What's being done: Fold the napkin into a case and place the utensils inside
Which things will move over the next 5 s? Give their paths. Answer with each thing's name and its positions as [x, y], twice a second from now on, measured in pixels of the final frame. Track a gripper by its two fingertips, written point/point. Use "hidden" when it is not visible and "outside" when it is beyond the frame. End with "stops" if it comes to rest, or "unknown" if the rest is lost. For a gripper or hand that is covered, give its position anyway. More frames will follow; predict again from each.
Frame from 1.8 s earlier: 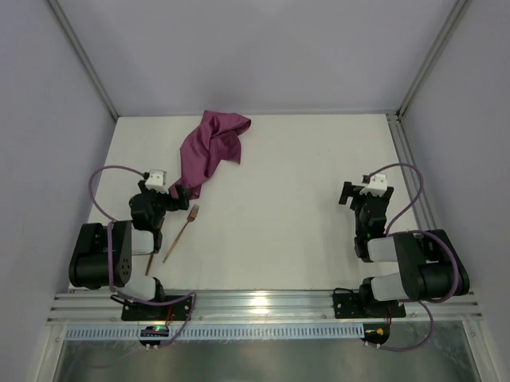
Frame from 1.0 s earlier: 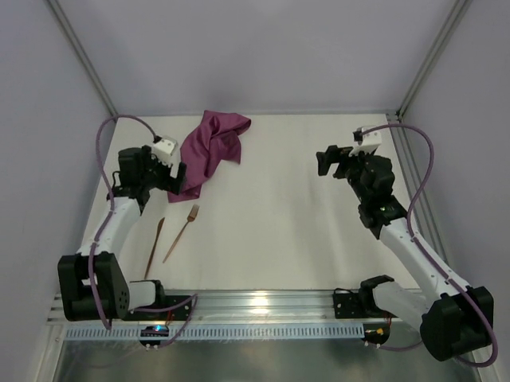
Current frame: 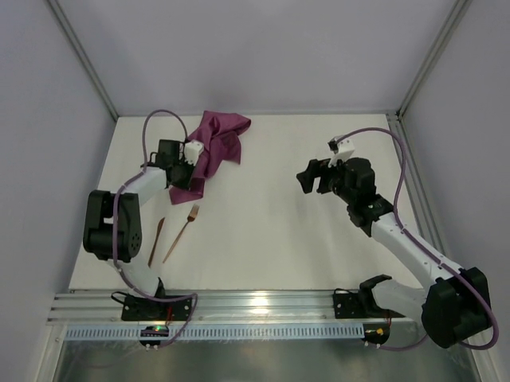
purple cloth napkin: [210, 152] [236, 170] [239, 185] [238, 185] [237, 185] [235, 183] [236, 170] [262, 183] [264, 184] [264, 184] [268, 178]
robot's left gripper: [190, 184]/[190, 184] [225, 156]/[225, 156] [240, 226]/[240, 226] [236, 231]/[236, 231] [235, 229]/[235, 229] [220, 204]/[220, 204] [216, 146]/[219, 150] [239, 213]/[242, 228] [211, 191]/[217, 203] [217, 195]/[222, 206] [221, 206]/[221, 206]
robot's right gripper: [298, 175]/[319, 170] [295, 175]/[312, 172] [298, 212]/[315, 211] [288, 205]/[307, 203] [289, 207]/[291, 207] [284, 198]/[284, 198] [293, 163]/[293, 163] [323, 194]/[323, 194] [323, 193]/[323, 193] [323, 192]/[323, 192] [326, 178]/[326, 178]

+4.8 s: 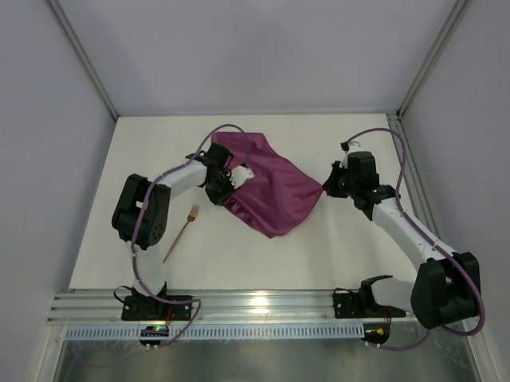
purple cloth napkin: [265, 184] [277, 164] [280, 170] [267, 217] [271, 214] [269, 200] [269, 205] [267, 212] [266, 216] stops
robot's left gripper: [223, 205]/[223, 205] [195, 158]/[195, 158] [128, 145]/[128, 145] [148, 154]/[148, 154] [202, 146]/[202, 146] [212, 152]/[212, 152] [206, 166]/[206, 166] [198, 210]/[198, 210] [193, 219]/[193, 219] [192, 232]/[192, 232] [191, 241]/[191, 241]
robot's right gripper: [325, 186]/[325, 186] [351, 132]/[351, 132] [417, 118]/[417, 118] [399, 139]/[399, 139] [351, 130]/[351, 130] [339, 148]/[339, 148] [344, 171]/[344, 171] [343, 206]/[343, 206] [341, 218]/[341, 218] [340, 231]/[340, 231] [338, 237]/[338, 237]

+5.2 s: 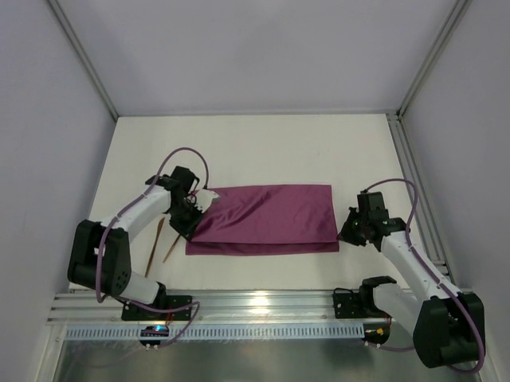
purple cloth napkin: [265, 220] [264, 221] [264, 221] [263, 222] [262, 223] [262, 224] [260, 226] stops
robot's left gripper: [190, 240]/[190, 240] [188, 241]/[188, 241] [189, 246]/[189, 246] [190, 250]/[190, 250] [189, 252]/[189, 252] [188, 250]/[188, 250] [189, 262]/[189, 262] [186, 261]/[190, 268] [179, 205]/[189, 211] [180, 200]/[190, 202] [189, 205]/[193, 206]
robot's right gripper: [338, 238]/[338, 238] [340, 237]/[340, 237] [339, 243]/[339, 243] [339, 244]/[339, 244] [339, 243]/[339, 243] [340, 242]/[340, 242] [340, 242]/[340, 242] [338, 241]/[342, 243] [329, 202]/[348, 209] [317, 193]/[330, 197] [317, 190]/[324, 192]

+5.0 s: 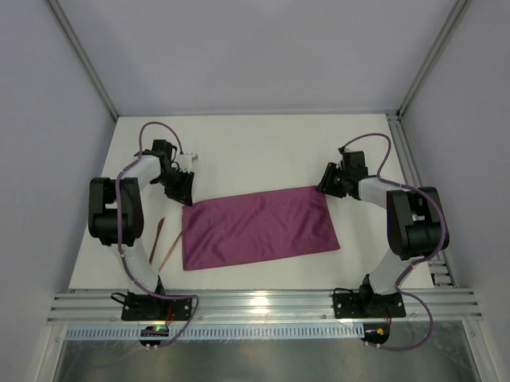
purple cloth napkin: [258, 228] [258, 228] [258, 228] [268, 222] [277, 214] [281, 205] stops
robot's left gripper: [188, 204]/[192, 204] [181, 201]/[188, 203] [181, 211]/[186, 212] [193, 208]/[193, 208] [208, 185]/[208, 185] [204, 177]/[214, 181] [208, 218]/[214, 227] [209, 225]/[215, 234] [211, 227]/[214, 232] [210, 228]/[213, 231] [201, 221]/[203, 224]
robot's right gripper: [317, 190]/[324, 192] [316, 190]/[323, 192] [317, 192]/[322, 193] [322, 193]/[322, 193] [343, 183]/[343, 183] [342, 178]/[356, 184] [354, 217]/[363, 222] [352, 226]/[363, 233] [351, 224]/[359, 229] [351, 224]/[352, 225] [349, 226]/[349, 226]

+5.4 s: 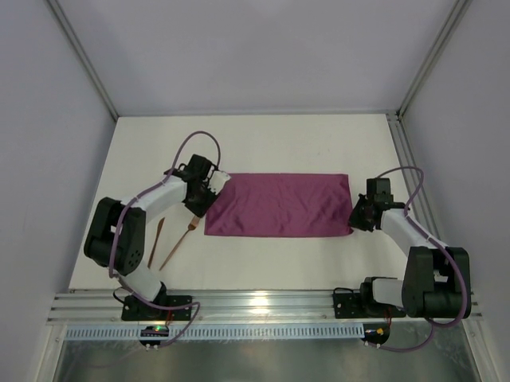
purple cloth napkin: [280, 205] [276, 205] [265, 205] [256, 206] [247, 207] [240, 208] [238, 208] stops
copper fork: [181, 240] [176, 229] [177, 235] stops
robot's left gripper: [200, 214]/[203, 216] [205, 214]/[208, 217] [201, 213]/[205, 216] [200, 202]/[206, 205] [205, 195]/[209, 197] [206, 198]/[207, 198] [206, 198]/[206, 198] [206, 198]/[206, 198] [205, 198]/[206, 198] [193, 192]/[197, 193] [192, 191]/[197, 192]
robot's right gripper: [350, 224]/[350, 224] [338, 208]/[338, 208] [300, 194]/[300, 194] [276, 194]/[276, 194] [246, 199]/[246, 199] [225, 208]/[225, 208] [217, 216]/[217, 216] [213, 223]/[213, 223] [208, 221]/[209, 220] [201, 226]/[211, 217] [262, 168]/[279, 167]

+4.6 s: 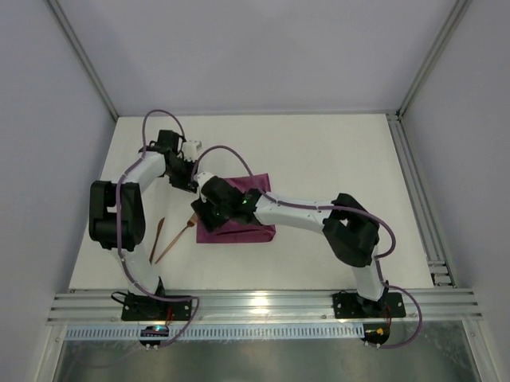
purple cloth napkin: [235, 209] [235, 209] [235, 209] [238, 219] [242, 230] [244, 237] [244, 237] [248, 238] stops
robot's left gripper: [192, 191]/[197, 192] [191, 191]/[197, 193] [187, 195]/[194, 197] [189, 202]/[196, 205] [199, 205]/[205, 209] [193, 224]/[200, 229] [198, 230]/[205, 233] [211, 215]/[217, 219] [209, 208]/[216, 212] [213, 212]/[219, 215] [215, 213]/[219, 215]
robot's right gripper: [204, 224]/[215, 215] [262, 170]/[277, 169] [264, 180]/[269, 180] [283, 199]/[283, 199] [274, 258]/[287, 258] [273, 208]/[293, 206] [262, 202]/[273, 199] [277, 209]/[284, 209] [279, 209]/[288, 207] [278, 211]/[286, 210] [280, 210]/[283, 210]

